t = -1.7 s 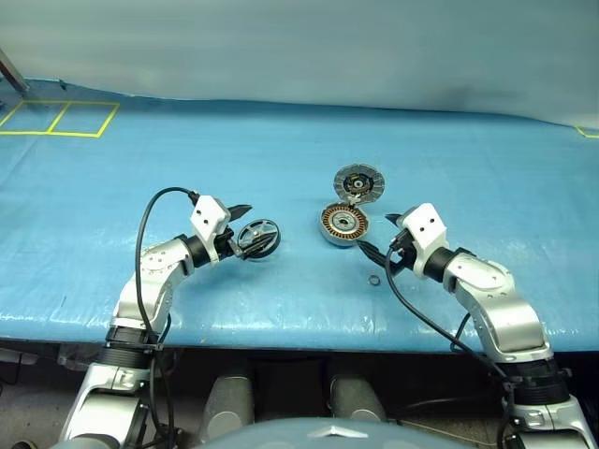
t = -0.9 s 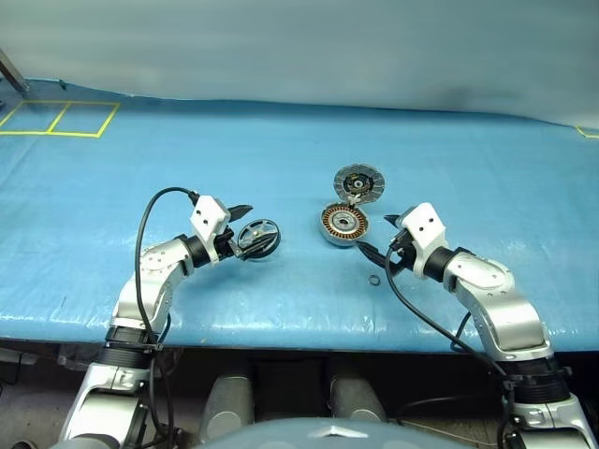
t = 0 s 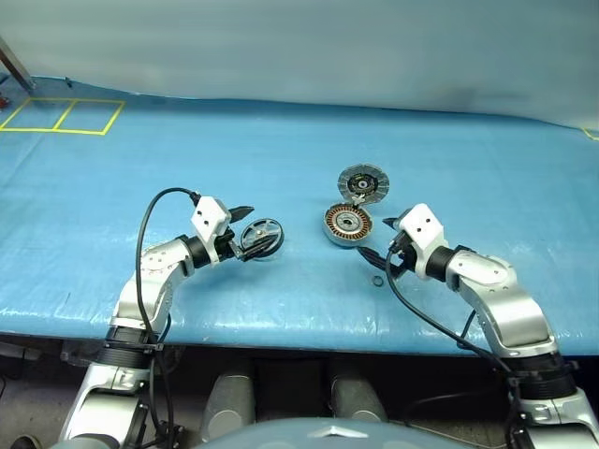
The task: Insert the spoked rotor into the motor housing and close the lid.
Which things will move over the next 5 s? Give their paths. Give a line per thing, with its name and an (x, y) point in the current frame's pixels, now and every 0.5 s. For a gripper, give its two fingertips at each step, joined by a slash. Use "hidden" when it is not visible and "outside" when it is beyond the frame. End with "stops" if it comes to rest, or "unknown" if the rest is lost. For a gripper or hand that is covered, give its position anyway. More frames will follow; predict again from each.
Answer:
round motor housing with copper coils: (347, 224) (346, 224) (344, 224) (344, 225) (333, 229) (318, 241) (306, 253) stops
round motor lid with circuit board: (363, 184) (362, 184) (360, 184) (361, 185) (351, 191) (337, 203) (319, 212) (306, 212) stops
left gripper: (255, 208)/(277, 237) (256, 211)/(279, 239) (258, 214)/(281, 241) (259, 217)/(281, 244) (253, 221)/(275, 248) (247, 222)/(270, 250) (244, 222)/(269, 250) (249, 224)/(273, 251) (257, 227)/(278, 257) (263, 229)/(282, 261) (266, 231)/(285, 263)
right gripper: (382, 221)/(357, 247) (373, 219)/(353, 250) (364, 218)/(350, 253) (354, 213)/(345, 248) (343, 215)/(334, 250) (329, 228)/(321, 264) (319, 238)/(310, 283) (319, 234)/(311, 284) (341, 233)/(329, 268) (374, 247)/(347, 270) (382, 261)/(357, 277)

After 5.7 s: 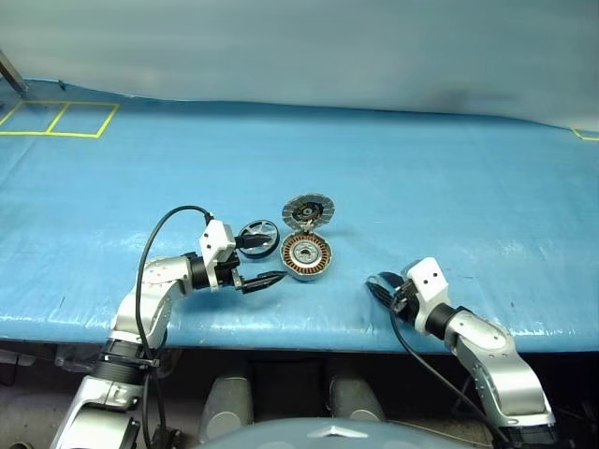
small metal ring: (372, 281) (349, 256) (321, 239) (308, 246) (304, 249) stops
left gripper: (271, 239)/(288, 272) (274, 240)/(289, 275) (279, 244)/(291, 279) stops
right gripper: (378, 273)/(366, 283) (351, 251)/(344, 259) (323, 234)/(317, 243) (309, 241)/(304, 249) (305, 244)/(301, 250) (306, 246)/(300, 253) (305, 245)/(299, 253) (305, 244)/(299, 253) (305, 244)/(298, 253) (306, 242)/(297, 254) (304, 242)/(299, 247)

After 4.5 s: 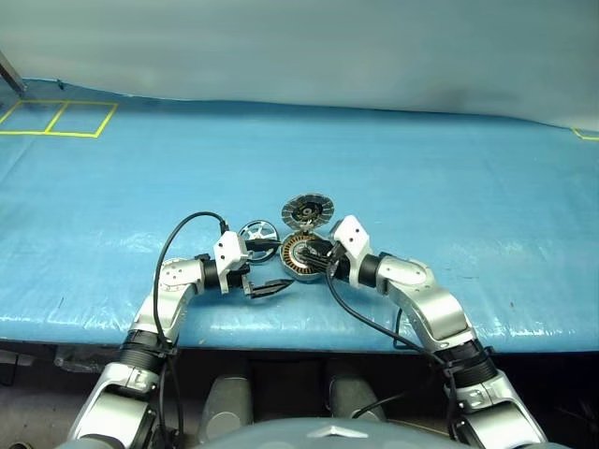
left gripper: (283, 243)/(295, 281) (282, 242)/(294, 279) (281, 242)/(293, 279) (281, 242)/(293, 279) (281, 242)/(293, 279) (279, 242)/(291, 278) (274, 239)/(289, 274) (252, 218)/(271, 247) (246, 209)/(266, 236) (251, 198)/(260, 232) (263, 197)/(256, 234)
right gripper: (306, 242)/(297, 254) (304, 242)/(299, 247) (302, 243)/(299, 248) (300, 244)/(296, 248) (302, 241)/(300, 245) (306, 240)/(303, 244) (304, 245)/(300, 250) (302, 245)/(298, 249) (306, 242)/(295, 260) (309, 244)/(296, 266) (310, 245)/(297, 267)

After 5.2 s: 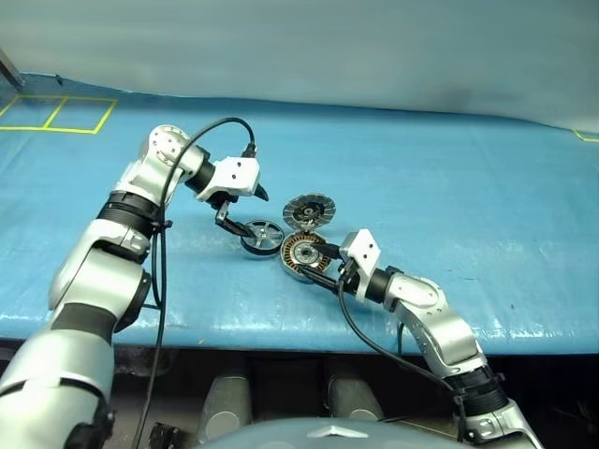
left gripper: (269, 200)/(256, 237) (270, 201)/(250, 235) (273, 209)/(252, 241) (274, 214)/(252, 245) (275, 221)/(255, 251) (270, 227)/(251, 253) (264, 226)/(246, 253) (271, 218)/(253, 249) (273, 217)/(256, 248) (270, 221)/(255, 251) (268, 223)/(257, 250)

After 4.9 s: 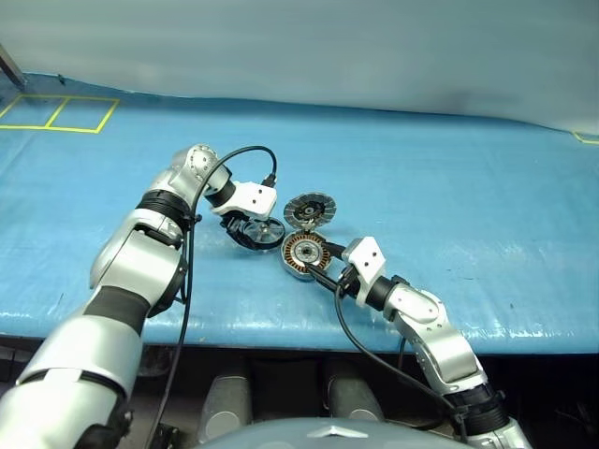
spoked metal rotor: (263, 234) (262, 235) (260, 238) (260, 238) (260, 237) (259, 237) (259, 237) (259, 237) (257, 236) (252, 234) (240, 232)
left gripper: (268, 223)/(257, 250) (263, 223)/(251, 249) (263, 219)/(249, 244) (272, 215)/(261, 241) (270, 220)/(257, 245) (267, 224)/(252, 249) (268, 227)/(253, 249) (270, 229)/(254, 250) (267, 230)/(252, 249) (262, 226)/(247, 246) (248, 219)/(235, 243)

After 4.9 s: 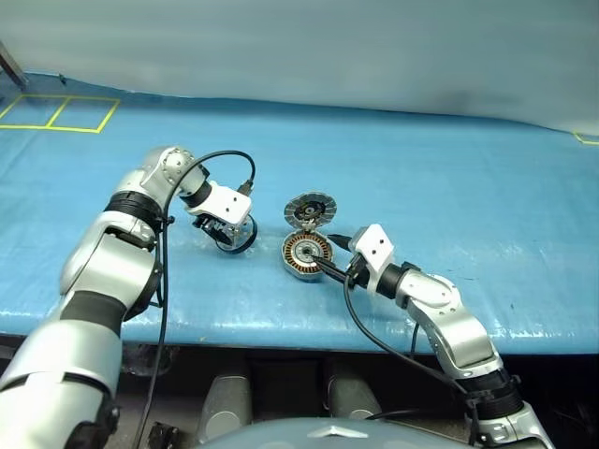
spoked metal rotor: (236, 233) (256, 227) (266, 239) (284, 241) (296, 242) (299, 242) (301, 242) (306, 249) stops
left gripper: (245, 221)/(231, 244) (261, 212)/(251, 240) (268, 224)/(260, 252) (285, 226)/(276, 254) (298, 227)/(286, 254) (302, 227)/(290, 254) (306, 226)/(293, 254) (312, 222)/(298, 259) (313, 219)/(299, 258) (299, 226)/(284, 265) (292, 229)/(284, 270)
right gripper: (327, 236)/(312, 256) (335, 232)/(318, 251) (336, 243)/(320, 262) (336, 247)/(321, 267) (336, 252)/(320, 271) (338, 253)/(322, 272) (339, 254)/(323, 272) (340, 253)/(324, 271) (339, 252)/(323, 271) (327, 242)/(312, 262) (311, 244)/(304, 250)

